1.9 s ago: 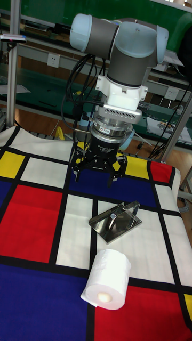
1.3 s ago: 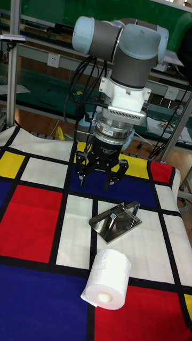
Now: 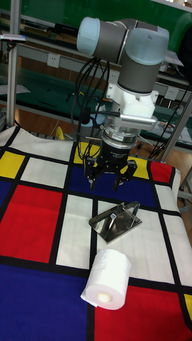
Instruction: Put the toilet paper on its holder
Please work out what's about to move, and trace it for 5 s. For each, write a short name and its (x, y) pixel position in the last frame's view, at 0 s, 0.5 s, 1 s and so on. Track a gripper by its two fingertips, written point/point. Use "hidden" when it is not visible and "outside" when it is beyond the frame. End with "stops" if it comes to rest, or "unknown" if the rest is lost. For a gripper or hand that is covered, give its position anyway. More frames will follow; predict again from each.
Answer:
black two-finger gripper: (92, 190)/(115, 191) (93, 192)/(118, 194) (95, 195)/(120, 198) (97, 196)/(121, 198) (95, 194)/(118, 196) (94, 192)/(117, 194) (97, 192)/(119, 194) (97, 192)/(118, 194) (97, 191)/(118, 194) (97, 192)/(118, 194) (98, 193)/(118, 194)

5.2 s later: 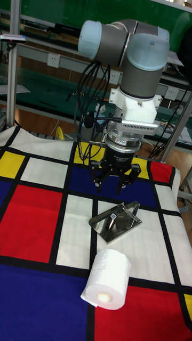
black two-finger gripper: (99, 193)/(118, 194) (100, 198)/(118, 200) (102, 201)/(120, 203) (104, 202)/(123, 204) (106, 204)/(127, 206) (108, 214)/(130, 216) (108, 220)/(131, 222) (106, 222)/(130, 224) (105, 224)/(129, 227) (104, 231)/(128, 233) (101, 237)/(125, 238)

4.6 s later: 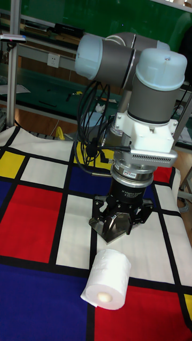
black two-finger gripper: (104, 233)/(128, 235) (100, 238)/(124, 239) (95, 238)/(121, 240) (97, 241)/(124, 244) (104, 249)/(132, 252) (108, 255)/(137, 257) (108, 256)/(139, 258) (105, 256)/(141, 258) (103, 256)/(142, 258) (105, 256)/(142, 257) (105, 256)/(142, 257)

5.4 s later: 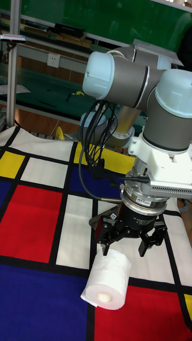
black two-finger gripper: (105, 255)/(142, 257) (105, 264)/(142, 265) (103, 271)/(141, 273) (99, 274)/(136, 276) (96, 275)/(132, 278) (95, 273)/(131, 280) (95, 273)/(130, 281) (96, 274)/(130, 282) (96, 275)/(130, 283) stops

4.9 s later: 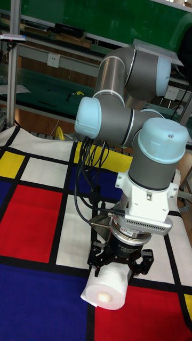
black two-finger gripper: (96, 277)/(129, 284) (96, 276)/(129, 282) (93, 274)/(127, 280) (87, 271)/(122, 278) (87, 271)/(124, 277) (89, 270)/(126, 276) (90, 270)/(126, 276) (91, 270)/(126, 276) (91, 270)/(126, 276) (92, 270)/(127, 276) (95, 271)/(129, 276)

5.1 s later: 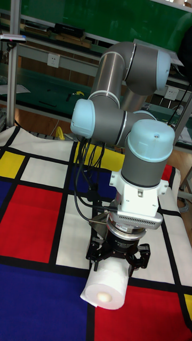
white toilet paper roll: (109, 278) (106, 278) (104, 278) (104, 279) (103, 278) (104, 276) (105, 272) (106, 269) (105, 269) (106, 270) (108, 271)
black two-finger gripper: (95, 271)/(130, 276) (92, 272)/(126, 278) (89, 274)/(122, 280) (88, 277)/(120, 281) (90, 276)/(117, 280) (92, 275)/(118, 278) (94, 271)/(119, 274) (94, 267)/(120, 270) (94, 267)/(120, 271) (95, 267)/(121, 272) (96, 268)/(122, 272)

